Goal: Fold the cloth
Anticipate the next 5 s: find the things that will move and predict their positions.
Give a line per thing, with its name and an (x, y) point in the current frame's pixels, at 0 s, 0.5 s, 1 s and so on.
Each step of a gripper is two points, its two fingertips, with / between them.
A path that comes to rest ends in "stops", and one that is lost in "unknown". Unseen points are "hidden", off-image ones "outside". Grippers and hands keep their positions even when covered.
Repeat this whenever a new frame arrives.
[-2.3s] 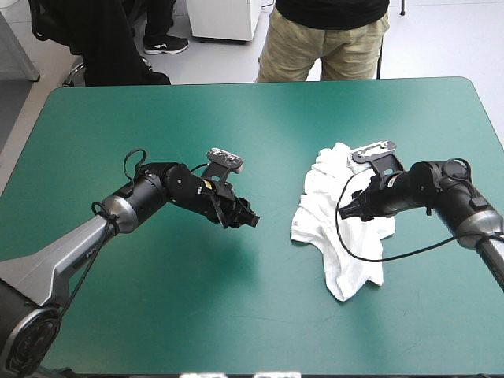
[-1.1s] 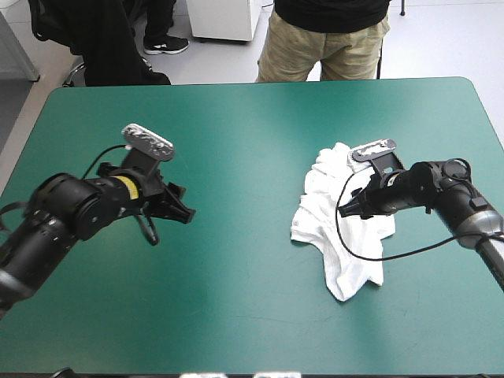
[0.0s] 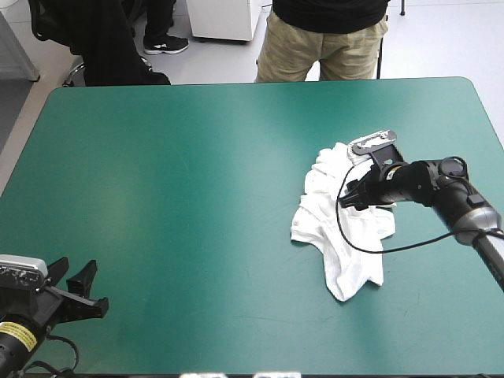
white T-shirt: (344, 217) (342, 215) (297, 225) (270, 243) (244, 260) (224, 273) stops
left gripper: (65, 257)/(94, 260) (66, 254)/(95, 257) (68, 250)/(97, 254) (75, 249)/(105, 251) (83, 247)/(112, 248) (102, 239)/(130, 239) (151, 214)/(178, 214) (187, 196)/(210, 197) (191, 195)/(207, 196) (196, 195)/(204, 195) (198, 195)/(202, 195)
right gripper: (346, 187)/(361, 209) (344, 197)/(349, 202) (286, 214)/(289, 217) (267, 217)/(277, 226) (248, 221)/(265, 235) (243, 220)/(265, 238) (275, 205)/(298, 226) (298, 203)/(320, 227) (299, 232)/(322, 256) (300, 261)/(323, 285) (299, 291)/(318, 311)

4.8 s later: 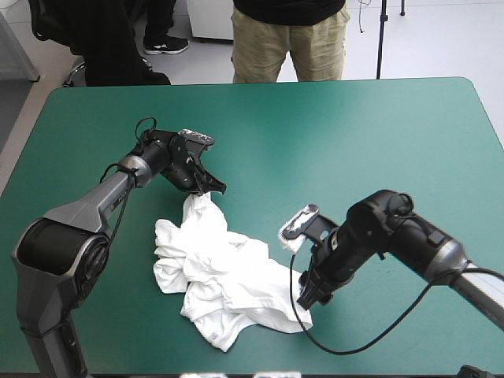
white T-shirt: (224, 273) (224, 273) (225, 265) (268, 163) (267, 84) (251, 150) (257, 186) (278, 190) (277, 196) stops
left gripper: (198, 195)/(202, 195) (198, 194)/(201, 194) (193, 179)/(197, 179) (164, 43)/(168, 44) outside outside (100, 36)/(104, 37) (184, 87)/(187, 87) (200, 106)/(208, 105) (189, 101)/(210, 92) (162, 87)/(187, 72)
right gripper: (301, 280)/(324, 304) (295, 310)/(307, 322) (312, 267)/(315, 270) (376, 97)/(380, 101) outside outside (427, 37)/(431, 40) (396, 85)/(398, 87) (382, 95)/(387, 101) (381, 86)/(391, 105) (394, 84)/(404, 112)

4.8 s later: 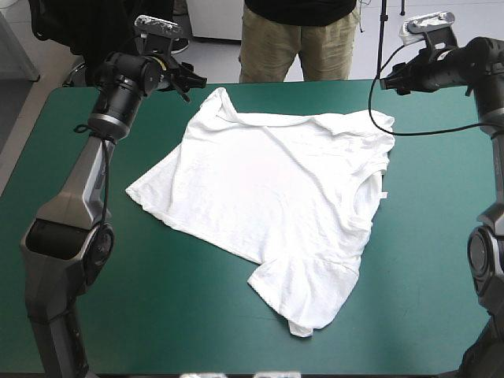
white T-shirt: (276, 197) (276, 197) (276, 197) (276, 197) (292, 199) (342, 208) (368, 211) stops
left gripper: (168, 82)/(192, 69) (150, 99)/(177, 79) (140, 170)/(163, 144) (136, 198)/(157, 171) (129, 192)/(151, 165) (124, 189)/(148, 163) stops
right gripper: (393, 68)/(402, 94) (396, 117)/(408, 149) (362, 211)/(374, 238) (343, 261)/(352, 277) (385, 266)/(389, 271) outside outside outside outside (312, 222)/(332, 245) (282, 267)/(302, 288)

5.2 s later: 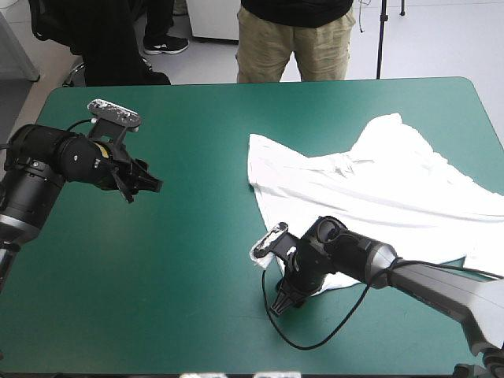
white T-shirt: (370, 210) (370, 210) (370, 210) (370, 210) (370, 210) (370, 210) (370, 211) (365, 212) (346, 175) (322, 143) (304, 135)
left gripper: (125, 191)/(148, 165) (151, 174)/(173, 150) (201, 146)/(216, 132) (233, 144)/(247, 136) (250, 156)/(263, 144) (254, 156)/(262, 149) (256, 155)/(259, 153) (250, 153)/(253, 151) (219, 81)/(222, 79) (173, 22)/(178, 21) outside
right gripper: (278, 287)/(298, 306) (286, 289)/(294, 297) (289, 290)/(293, 293) (288, 290)/(292, 293) (288, 290)/(292, 293) (288, 290)/(292, 293) (287, 291)/(291, 294) (281, 294)/(285, 297) (307, 224)/(311, 228) (366, 122)/(371, 127) outside

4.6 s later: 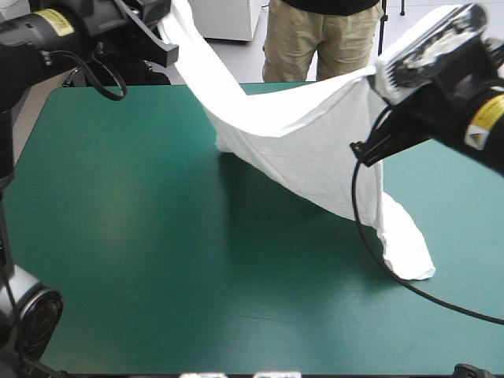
white T-shirt: (317, 136) (300, 134) (284, 133) (268, 129) (270, 99) (267, 126) (270, 158) (271, 190) (272, 223) (271, 229) (270, 233)
left gripper: (161, 9)/(167, 8) outside outside outside (171, 75)/(174, 75) (172, 127)/(176, 127) (168, 192)/(171, 192) (159, 247)/(161, 245) (150, 302)/(152, 299) (150, 304)/(158, 286) (156, 284)/(169, 256)
right gripper: (382, 96)/(387, 102) outside outside outside (354, 82)/(356, 85) (357, 139)/(359, 142) (364, 207)/(366, 210) (373, 261)/(375, 264) (382, 316)/(384, 319) (386, 296)/(395, 315) (388, 268)/(404, 298)

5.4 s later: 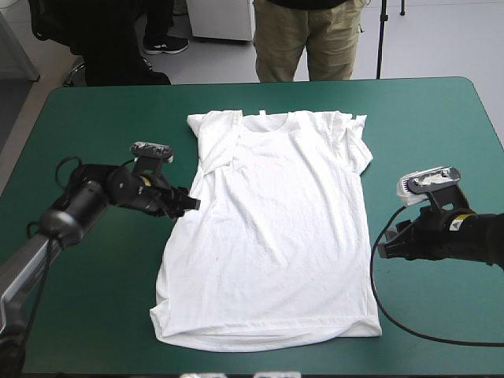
white T-shirt: (270, 233) (270, 233) (270, 233) (270, 233) (270, 233) (270, 232) (266, 185) (259, 134) (263, 95) (265, 112) (265, 135)
left gripper: (175, 218)/(188, 195) (182, 202)/(196, 187) (188, 188)/(201, 181) (188, 187)/(196, 183) (187, 187)/(190, 185) (189, 182)/(191, 181) (173, 120)/(175, 118) (148, 48)/(151, 47) (161, 14)/(164, 14) (160, 80)/(163, 79) (157, 153)/(160, 152)
right gripper: (387, 231)/(406, 255) (384, 227)/(403, 252) (379, 220)/(396, 244) (364, 197)/(377, 218) (350, 174)/(357, 192) (348, 182)/(351, 187) (360, 121)/(363, 124) (380, 66)/(382, 69) (374, 21)/(377, 23) (362, 74)/(365, 76) (352, 137)/(354, 139)

